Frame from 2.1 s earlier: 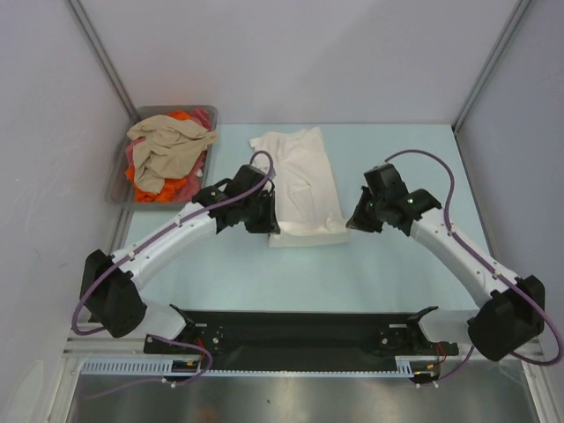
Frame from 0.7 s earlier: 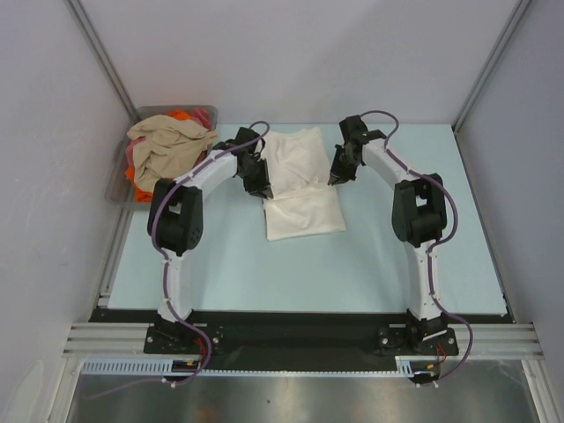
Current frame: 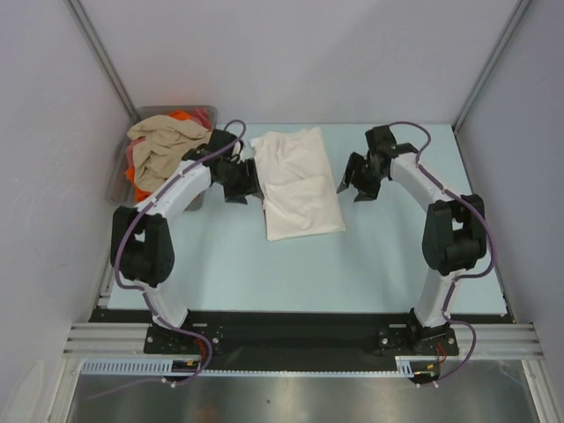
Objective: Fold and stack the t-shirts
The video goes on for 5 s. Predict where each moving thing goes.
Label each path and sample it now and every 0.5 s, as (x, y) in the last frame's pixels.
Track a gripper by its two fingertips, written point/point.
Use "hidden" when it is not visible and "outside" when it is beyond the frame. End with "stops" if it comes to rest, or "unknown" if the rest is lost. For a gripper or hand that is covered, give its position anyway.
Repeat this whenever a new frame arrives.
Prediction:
white t-shirt with red Coca-Cola print: (299, 183) (299, 183) (299, 183) (299, 183) (300, 189) (300, 207) (300, 211) (301, 212) (299, 210) stops
robot's left gripper: (247, 201)/(263, 196) (250, 241)/(263, 237) (258, 248)/(269, 243) (269, 240)/(275, 237) (273, 241)/(273, 241) (261, 263)/(261, 263) (257, 256)/(257, 256) (258, 198)/(258, 198) (254, 187)/(254, 187) (255, 183)/(258, 181) (236, 171)/(249, 164)
robot's right gripper: (339, 191)/(355, 199) (338, 227)/(350, 234) (344, 228)/(344, 228) (343, 228)/(343, 228) (344, 235)/(344, 235) (344, 265)/(344, 265) (347, 242)/(347, 242) (348, 189)/(348, 189) (336, 175)/(336, 175) (330, 173)/(333, 174) (337, 166)/(350, 173)

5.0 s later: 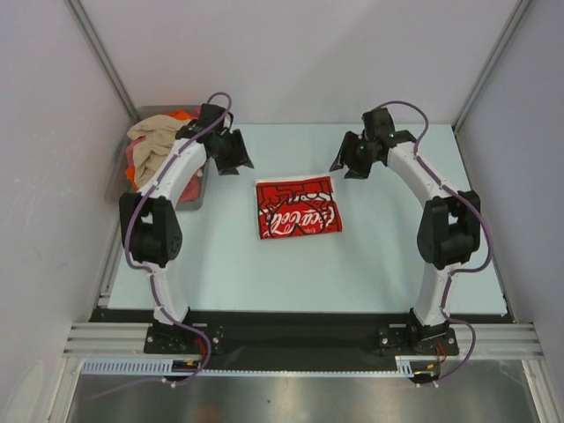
white t-shirt with red Coca-Cola print: (298, 206) (299, 209) (299, 210) (299, 210) (299, 210) (299, 210) (309, 203) (348, 179) (390, 158) (414, 145) (419, 142)
robot's left gripper: (239, 173)/(253, 167) (268, 234)/(278, 231) (250, 217)/(261, 216) (209, 202)/(230, 202) (209, 235)/(233, 236) (208, 228)/(237, 230) stops
robot's right gripper: (331, 171)/(345, 177) (315, 221)/(325, 228) (332, 228)/(345, 235) (332, 195)/(352, 203) (328, 185)/(344, 190) (326, 186)/(331, 187) (334, 185)/(334, 185) (394, 165)/(394, 165) (426, 138)/(426, 138) (451, 130)/(451, 130) (439, 111)/(464, 120)

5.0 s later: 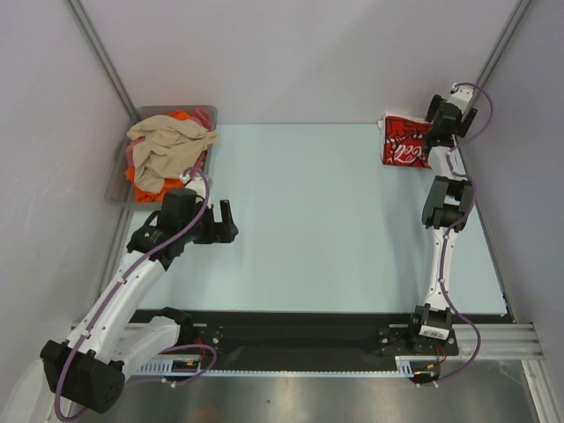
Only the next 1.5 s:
robot's left gripper: (207, 230)/(236, 230) (201, 226)/(231, 226) (195, 222)/(225, 222) (197, 223)/(227, 223)
robot's right gripper: (439, 111)/(464, 120) (387, 97)/(414, 105) (307, 177)/(338, 177) (313, 227)/(343, 226)

